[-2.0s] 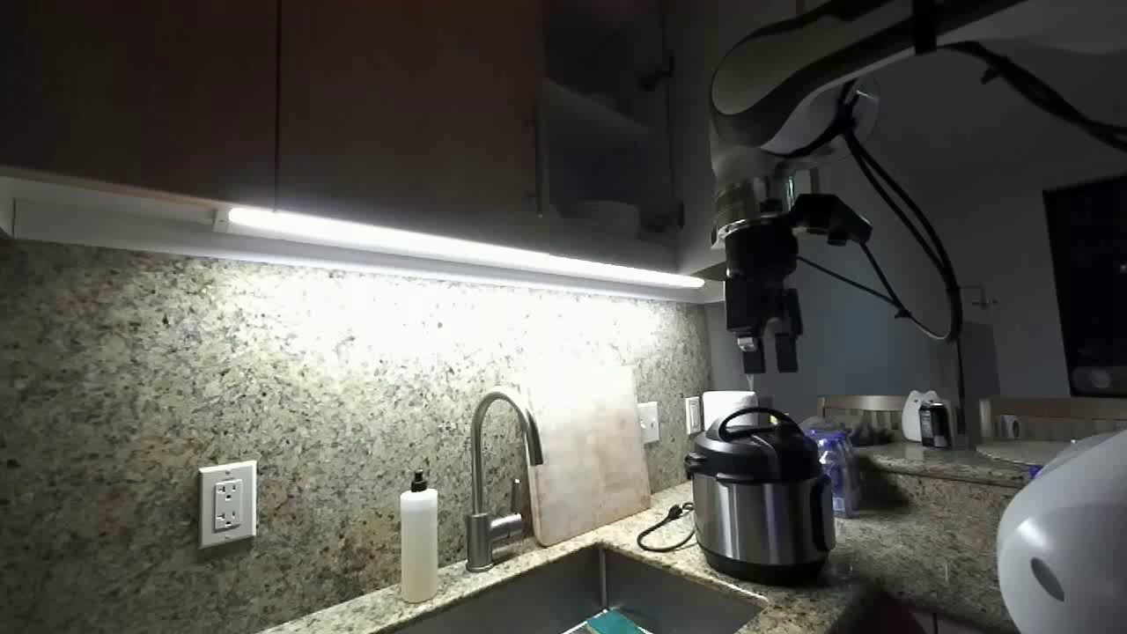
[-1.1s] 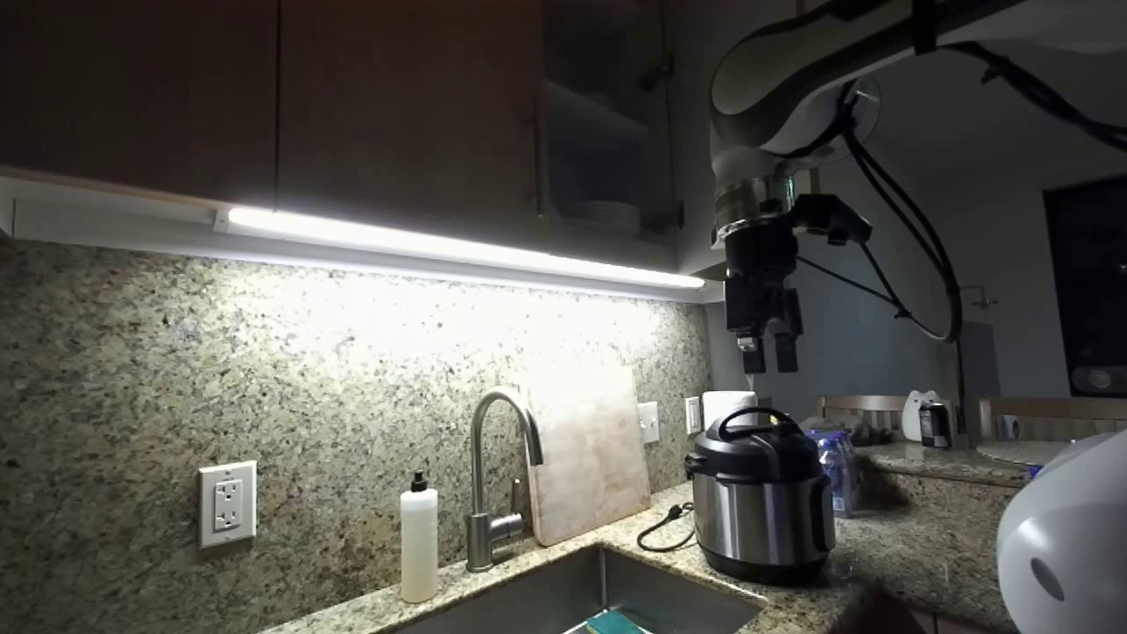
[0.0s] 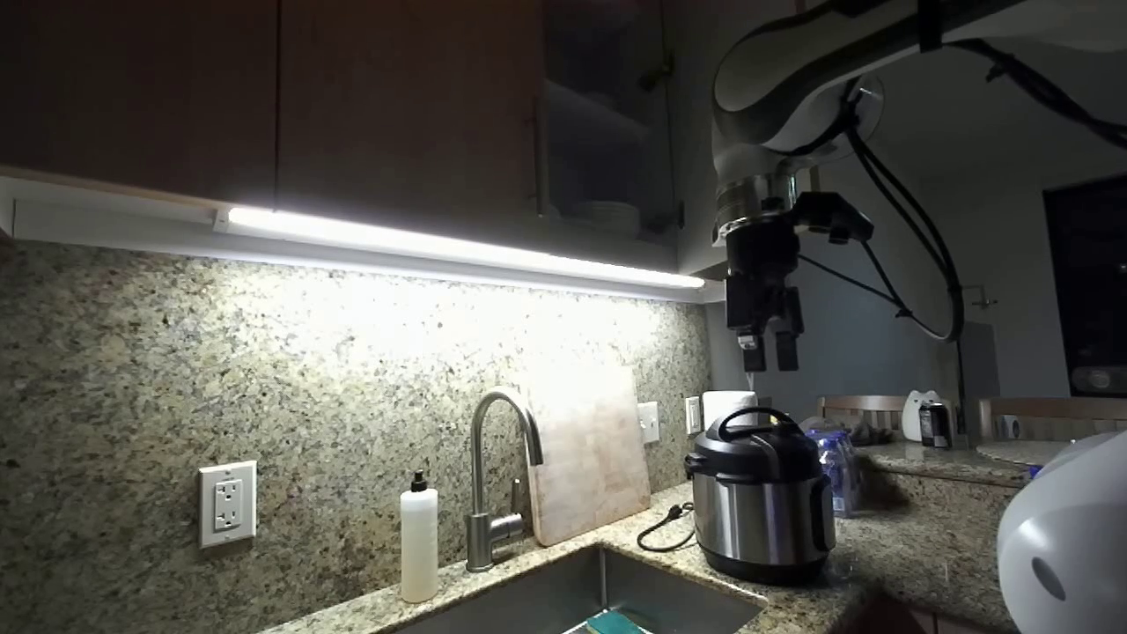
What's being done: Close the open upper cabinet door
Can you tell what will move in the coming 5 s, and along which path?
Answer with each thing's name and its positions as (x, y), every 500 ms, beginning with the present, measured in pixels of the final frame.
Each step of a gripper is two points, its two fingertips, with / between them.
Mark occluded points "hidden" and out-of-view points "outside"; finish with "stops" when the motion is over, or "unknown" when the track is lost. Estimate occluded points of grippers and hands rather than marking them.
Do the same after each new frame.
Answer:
gripper: (788, 371)/(756, 372) (798, 359)/(767, 360) (831, 316)/(801, 316) (845, 266)/(813, 264) (863, 227)/(826, 219) (892, 195)/(846, 183) (893, 147)/(834, 136) (897, 128)/(835, 120) (922, 104)/(857, 97) (914, 92)/(859, 85) (905, 93)/(863, 88)

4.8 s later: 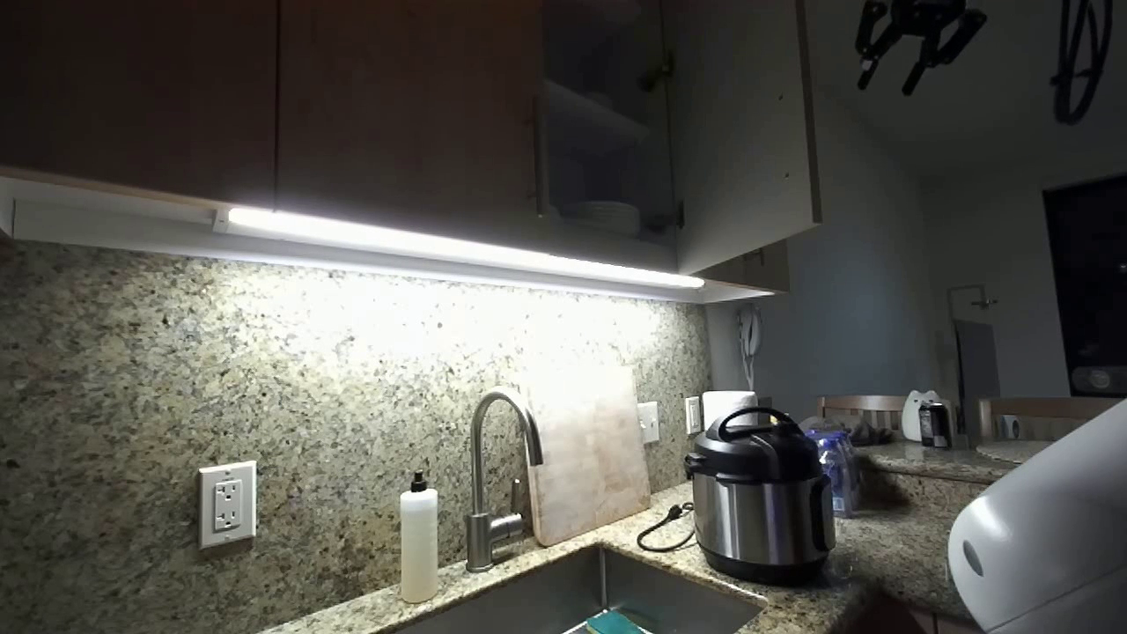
gripper: (905, 93)/(863, 88) (905, 93)/(863, 88) (905, 93)/(863, 88) (915, 91)/(860, 84) (912, 91)/(858, 85) (876, 95)/(854, 93) (837, 89)/(834, 88) (821, 89)/(816, 89) (813, 80)/(808, 80) (809, 65)/(804, 64) (801, 69)/(797, 69)

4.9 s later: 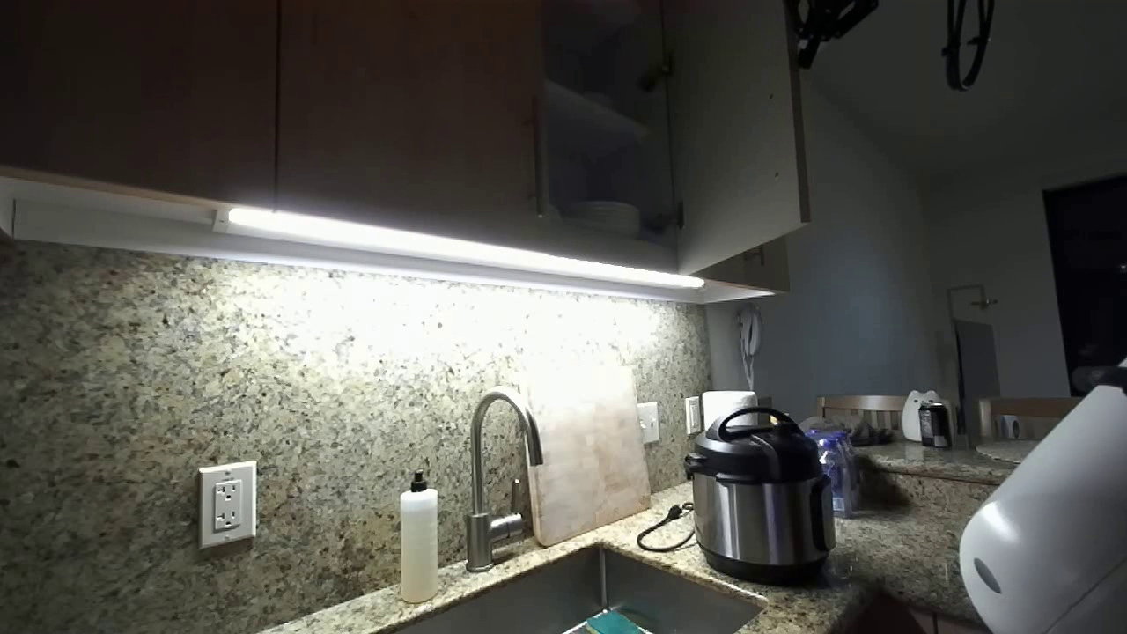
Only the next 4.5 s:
wooden cabinet door: (734, 122) (726, 122) (718, 123) (709, 123) (702, 123) (701, 123) (700, 123) (692, 124) (677, 124) (662, 125)
gripper: (804, 67)/(800, 67) (791, 69)/(787, 68) (772, 65)/(767, 65) (747, 66)/(743, 65) (733, 67)/(729, 66) (732, 68)/(729, 68) (733, 69)/(729, 69) (725, 72)/(721, 71) (708, 73)/(704, 73) (693, 68)/(689, 67)

